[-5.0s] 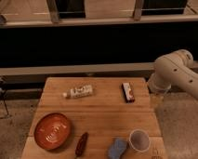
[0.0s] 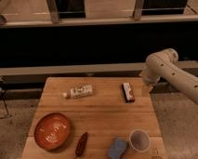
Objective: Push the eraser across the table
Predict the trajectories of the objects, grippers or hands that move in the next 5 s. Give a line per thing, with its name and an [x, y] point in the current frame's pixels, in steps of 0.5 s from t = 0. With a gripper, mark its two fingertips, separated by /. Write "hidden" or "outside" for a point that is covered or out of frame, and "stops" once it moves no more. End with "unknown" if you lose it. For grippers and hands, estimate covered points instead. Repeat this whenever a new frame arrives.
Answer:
robot's right gripper: [144, 102]/[140, 82] [142, 101]/[138, 82] [140, 98]/[137, 83] [138, 91]/[137, 87] [137, 90]/[137, 89] [136, 89]/[136, 88] [136, 89]/[135, 88] [135, 89]/[135, 88] [134, 89]/[133, 87] [132, 89]/[132, 88] [131, 89]/[131, 88]

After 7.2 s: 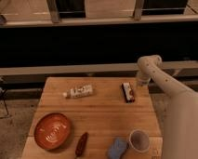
black eraser with white label: [128, 92] [128, 92] [127, 92] [123, 93] [118, 94] [114, 94] [110, 96] [107, 97] [106, 99] stops
robot's right gripper: [137, 97]/[137, 95] [135, 97]/[134, 96] [131, 97]/[130, 96] [127, 97]/[127, 96] [122, 98]/[122, 97] [117, 98]/[117, 97] [113, 99]/[113, 98] [111, 101]/[110, 100] [109, 102]/[108, 101] [111, 101]/[110, 100] [109, 101]/[108, 100]

